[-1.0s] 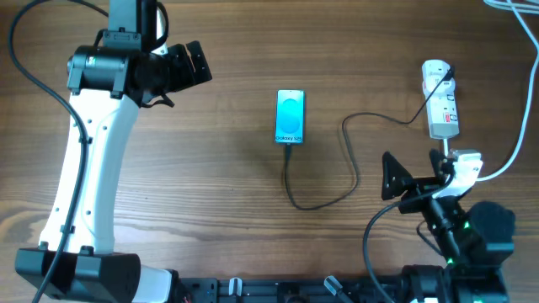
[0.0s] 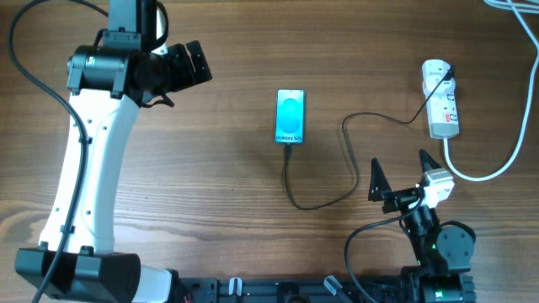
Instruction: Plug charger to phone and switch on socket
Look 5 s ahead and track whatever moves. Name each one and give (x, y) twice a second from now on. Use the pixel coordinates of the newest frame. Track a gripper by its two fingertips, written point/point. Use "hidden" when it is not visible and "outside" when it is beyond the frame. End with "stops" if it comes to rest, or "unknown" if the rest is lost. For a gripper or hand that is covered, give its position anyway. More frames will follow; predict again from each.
robot's left gripper: (162, 83)/(206, 67) (162, 83)/(206, 67) (162, 83)/(206, 67) (162, 83)/(206, 67) (162, 83)/(206, 67) (162, 83)/(206, 67) (152, 104)/(197, 88) (145, 147)/(191, 136) (148, 168)/(193, 164) (151, 166)/(195, 166) (151, 154)/(195, 158)
robot's right gripper: (375, 159)/(419, 150) (388, 156)/(434, 152) stops

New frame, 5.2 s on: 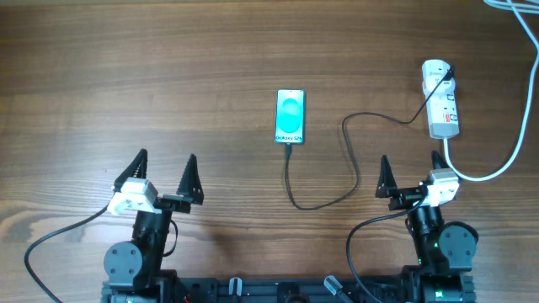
robot's left gripper: (146, 150)/(192, 155) (151, 155)/(195, 158) (149, 160)/(193, 162) (146, 160)/(191, 162) (145, 160)/(191, 162) (140, 161)/(186, 161) stops

